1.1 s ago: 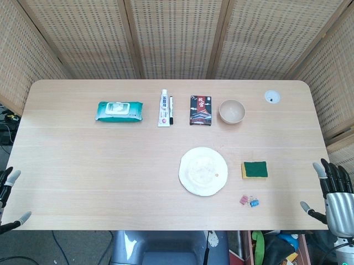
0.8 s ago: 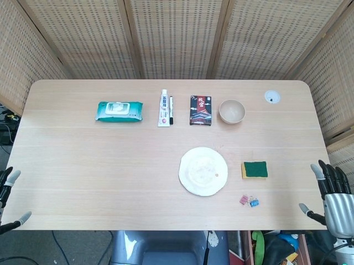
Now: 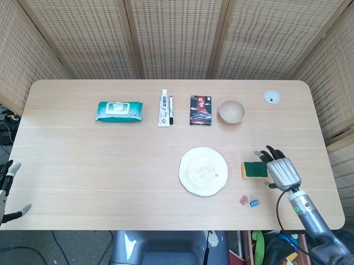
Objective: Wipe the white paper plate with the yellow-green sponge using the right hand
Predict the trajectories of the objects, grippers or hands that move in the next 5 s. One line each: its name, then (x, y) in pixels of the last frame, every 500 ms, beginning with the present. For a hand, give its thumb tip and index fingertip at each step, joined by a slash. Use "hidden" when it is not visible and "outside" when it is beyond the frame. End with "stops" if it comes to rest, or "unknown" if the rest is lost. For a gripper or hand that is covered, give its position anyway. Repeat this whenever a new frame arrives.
yellow-green sponge: (254, 169) (254, 169) (254, 169) (251, 167) (226, 169) (206, 172) (210, 174) (213, 175) (213, 175) (215, 170) (216, 175)
left robot hand: (31, 205)/(20, 163) (30, 199)/(18, 158) (29, 198)/(16, 157) (30, 199)/(18, 158) (32, 198)/(20, 157) (32, 198)/(20, 157) (34, 199)/(24, 158) (35, 200)/(26, 159) stops
right robot hand: (266, 183)/(256, 152) (256, 181)/(244, 157) (253, 181)/(241, 160) (247, 177)/(238, 158) (222, 179)/(214, 162) (201, 181)/(193, 166) (205, 183)/(197, 168) (208, 184)/(200, 169) (208, 183)/(201, 169) (210, 179)/(203, 164) (213, 184)/(205, 168)

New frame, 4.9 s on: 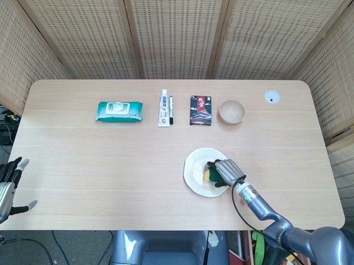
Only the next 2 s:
yellow-green sponge: (216, 176) (215, 173) (229, 156) (245, 150) (245, 152)
right robot hand: (213, 184)/(205, 169) (212, 182)/(203, 167) (224, 165)/(217, 149) (241, 161)/(232, 139) (241, 167)/(230, 135)

